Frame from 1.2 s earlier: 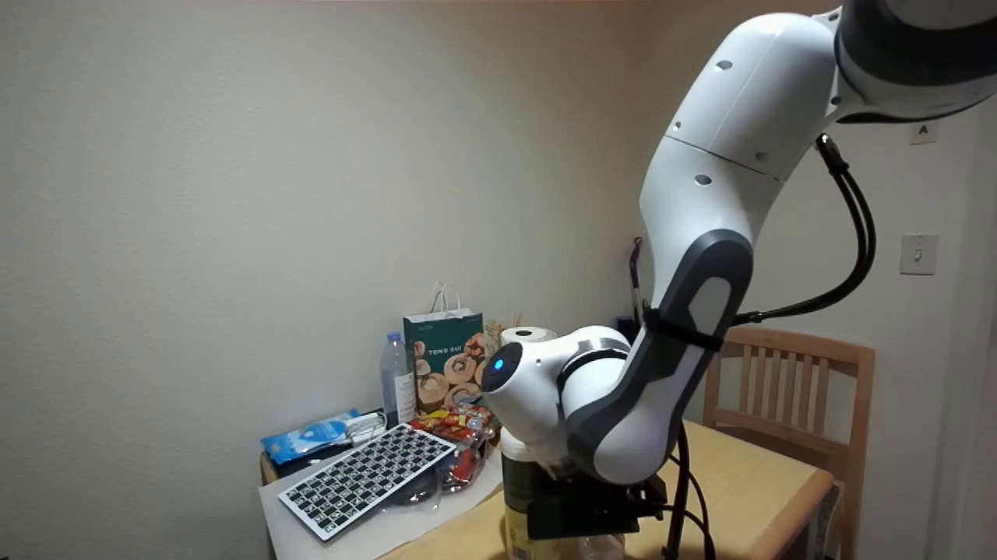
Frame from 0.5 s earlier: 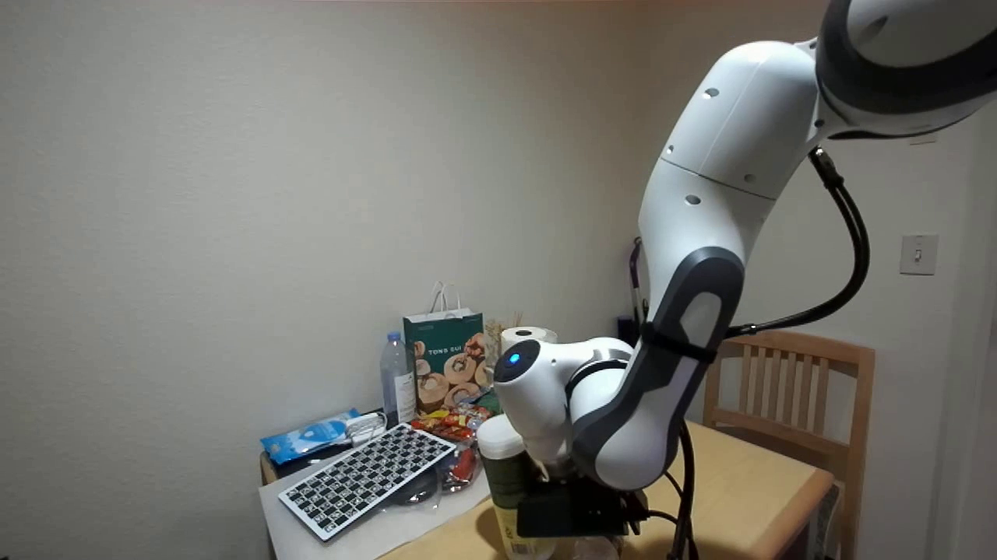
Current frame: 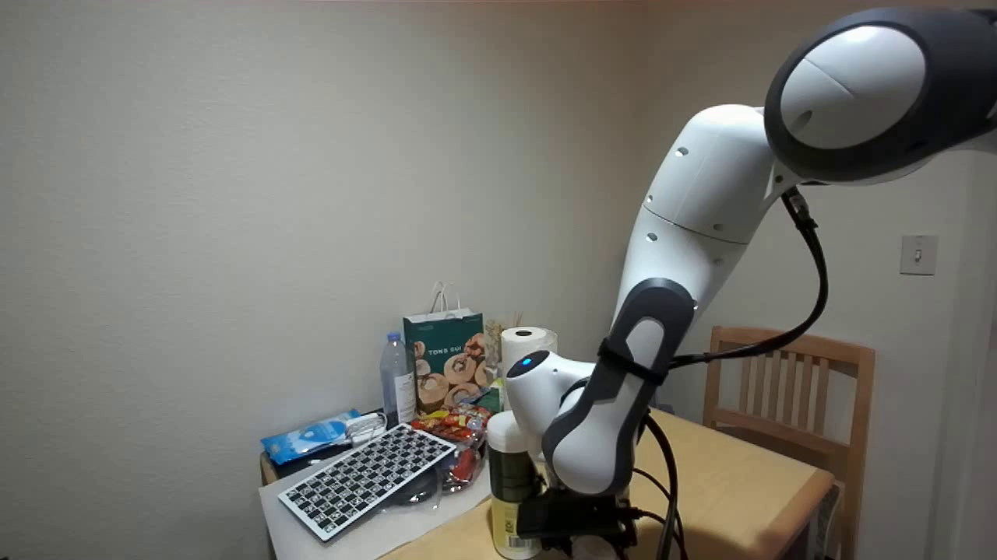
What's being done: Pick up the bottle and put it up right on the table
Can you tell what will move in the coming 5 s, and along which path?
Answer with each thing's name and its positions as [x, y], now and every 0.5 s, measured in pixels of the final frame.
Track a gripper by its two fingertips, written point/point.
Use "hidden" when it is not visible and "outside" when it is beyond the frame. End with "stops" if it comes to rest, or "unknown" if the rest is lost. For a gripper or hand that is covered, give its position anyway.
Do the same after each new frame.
clear plastic water bottle: [592, 557] [589, 539] [598, 504] [620, 466] [621, 458] [616, 461] [608, 479] [596, 498] [583, 514] [585, 524] [572, 525]
gripper: outside [613, 540]/[592, 541] [620, 484]/[605, 485] [658, 435]/[642, 434] [660, 418]/[646, 415] [649, 428]/[636, 424] [643, 446]/[631, 441] [622, 449]/[610, 444] [609, 462]/[597, 456] [613, 474]/[601, 467] [609, 482]/[598, 475]

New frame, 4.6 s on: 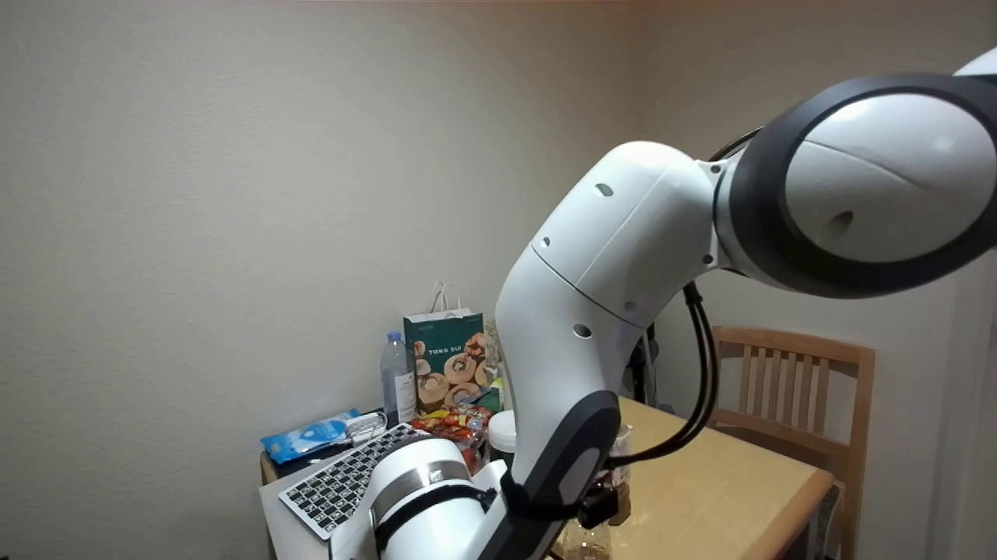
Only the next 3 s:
clear plastic water bottle: [586, 526] [569, 525] [555, 524] stops
gripper: [614, 476]/[602, 470] [605, 480]/[593, 472] [583, 471]/[571, 463] [589, 485]/[558, 460] [592, 490]/[551, 458] [589, 459]/[548, 426] [579, 404]/[535, 379]

